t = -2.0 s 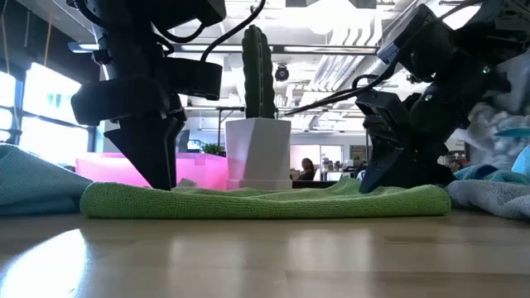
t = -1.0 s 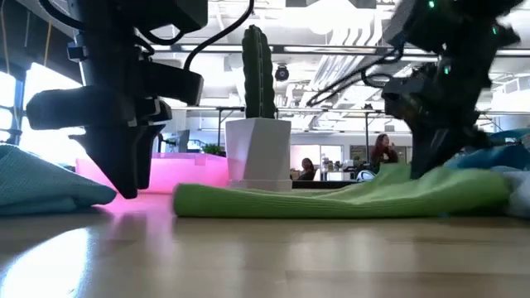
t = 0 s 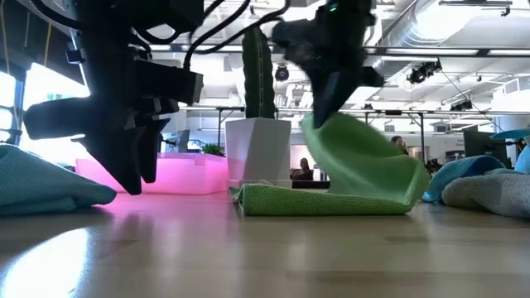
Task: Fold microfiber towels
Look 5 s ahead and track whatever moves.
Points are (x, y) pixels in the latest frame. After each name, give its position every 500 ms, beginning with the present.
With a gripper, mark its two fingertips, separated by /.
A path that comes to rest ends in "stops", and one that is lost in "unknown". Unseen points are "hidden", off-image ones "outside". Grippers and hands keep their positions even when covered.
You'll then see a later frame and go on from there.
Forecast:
green microfiber towel: (346, 176) (327, 184) (318, 192) stops
robot's left gripper: (145, 175)/(131, 186) (141, 174)/(125, 185) (141, 174)/(124, 186) (136, 176)/(119, 187) (132, 177)/(116, 187) (134, 177)/(119, 187) (143, 175)/(129, 186) (204, 161)/(192, 172) (254, 151)/(258, 151) (208, 168)/(214, 169) (203, 177)/(211, 174)
robot's right gripper: (316, 130)/(316, 130) (277, 153)/(277, 153) (262, 146)/(272, 150) (333, 169)/(338, 164) (296, 168)/(302, 170) (298, 159)/(304, 158) (266, 171)/(275, 178) (282, 140)/(293, 148) (363, 164)/(370, 161) (399, 148)/(401, 143) (401, 143)/(400, 149)

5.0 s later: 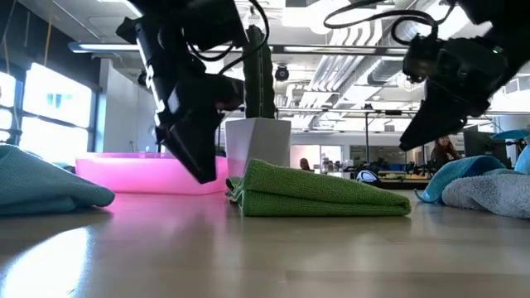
green microfiber towel: (315, 192) (315, 192) (315, 192) (315, 192) (315, 192) (315, 192) (329, 192) (339, 193) (289, 177) (240, 161) (190, 145)
robot's left gripper: (203, 177)/(211, 174) (240, 149)/(249, 140) (241, 149)/(249, 141) (214, 165)/(224, 158) (216, 173)/(249, 152) (231, 199)/(275, 171) (250, 198)/(282, 177) (269, 200)/(280, 193) (286, 169)/(287, 168) (222, 113)/(222, 113) (194, 121)/(194, 121)
robot's right gripper: (401, 143)/(400, 149) (434, 148)/(432, 156) stops

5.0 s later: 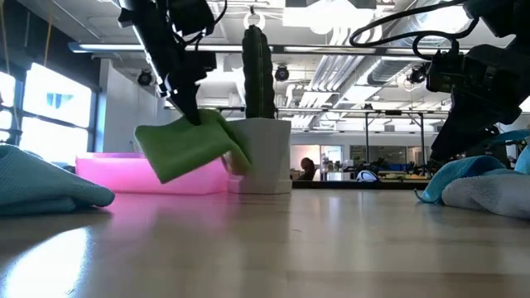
green microfiber towel: (190, 145) (180, 145) (177, 139) (168, 131) (139, 135) (125, 141) (138, 144) (149, 142) (149, 150) (154, 161) (156, 164)
robot's left gripper: (194, 121)/(194, 121) (183, 125)/(183, 125) (183, 110)/(183, 110) (180, 90)/(180, 90) (145, 84)/(145, 84) (134, 96)/(134, 96) (152, 120)/(152, 120) (165, 121)/(165, 121) (168, 141)/(168, 141) (169, 147)/(169, 147) (168, 151)/(168, 151)

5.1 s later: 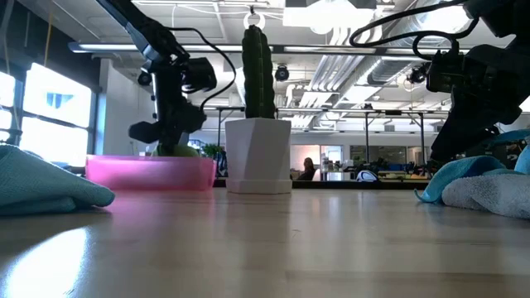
robot's left gripper: (168, 150)/(168, 150) (172, 134)/(165, 142) (164, 147)/(158, 151) (165, 165)/(159, 169) (150, 136)/(144, 144) (170, 138)/(168, 141) (117, 107)/(105, 96) outside outside outside outside

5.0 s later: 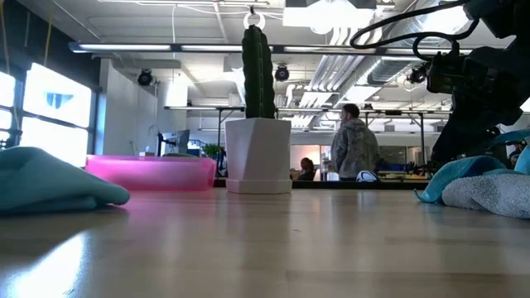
teal microfiber towel: (43, 183) (48, 185) (100, 158) (153, 131) (175, 119) (182, 116) (186, 114) (187, 114) (188, 114) stops
robot's right gripper: (434, 153)/(434, 161) (434, 153)/(434, 161) (443, 158)/(440, 165) (444, 159)/(439, 164) (383, 107)/(387, 117) (338, 73)/(335, 86) (276, 108)/(273, 118) (283, 118)/(278, 129) (284, 127)/(284, 135) (276, 162)/(278, 169) (265, 158)/(265, 159)

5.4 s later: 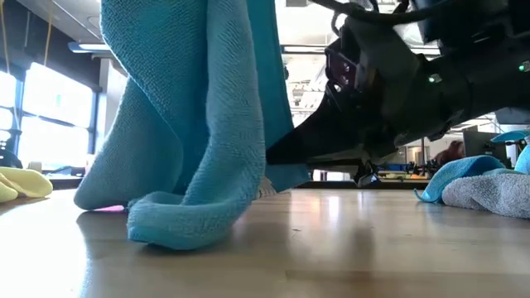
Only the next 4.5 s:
teal microfiber towel: (193, 114) (196, 132) (241, 143) (321, 140) (331, 137) (331, 142) (331, 145) (334, 147) (340, 151) (345, 156)
robot's left gripper: outside outside (248, 63)/(240, 51) (266, 24)/(260, 10) outside (268, 56)/(277, 31) (227, 45)/(230, 33) (226, 113)/(219, 119) (310, 111)/(317, 114) (352, 180)/(365, 189)
robot's right gripper: (269, 156)/(269, 156) (325, 139)/(325, 139) (435, 179)/(435, 179) (435, 61)/(435, 61) (420, 35)/(420, 35) (427, 53)/(427, 53) (427, 55)/(427, 55) (426, 54)/(426, 54) (423, 52)/(423, 52) (423, 51)/(423, 51)

